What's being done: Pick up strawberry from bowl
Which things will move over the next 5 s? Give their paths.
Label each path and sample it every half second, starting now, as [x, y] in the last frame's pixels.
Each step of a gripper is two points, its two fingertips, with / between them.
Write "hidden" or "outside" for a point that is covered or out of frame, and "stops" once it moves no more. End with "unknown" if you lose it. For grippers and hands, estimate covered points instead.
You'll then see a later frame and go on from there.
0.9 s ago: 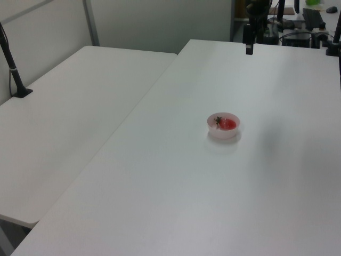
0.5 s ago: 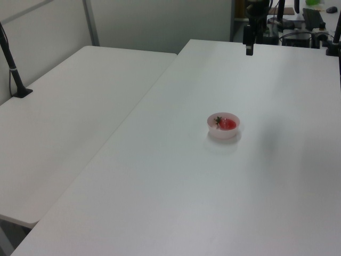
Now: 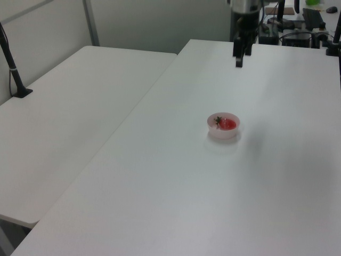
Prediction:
red strawberry: [226, 124] [226, 124] [226, 124] [226, 125] [224, 126] [223, 128] [223, 128] [223, 128] [223, 128] [223, 127] [217, 111]
gripper: [247, 57]/[239, 68] [224, 96]/[218, 108] [222, 112]/[216, 124] [222, 119]/[217, 132] [222, 124]/[217, 135] [220, 127]/[217, 134] [216, 115]/[213, 123] [220, 115]/[216, 123] [225, 127]/[222, 135] [225, 128]/[223, 134] [218, 113]/[216, 119]

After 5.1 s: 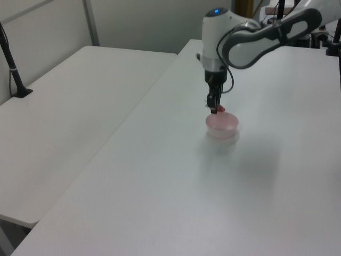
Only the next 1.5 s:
red strawberry: [216, 107] [222, 98] [226, 99] [224, 101]
gripper: [217, 107]/[214, 113] [226, 96]/[223, 101] [228, 95]/[224, 104] [240, 64]/[233, 76]

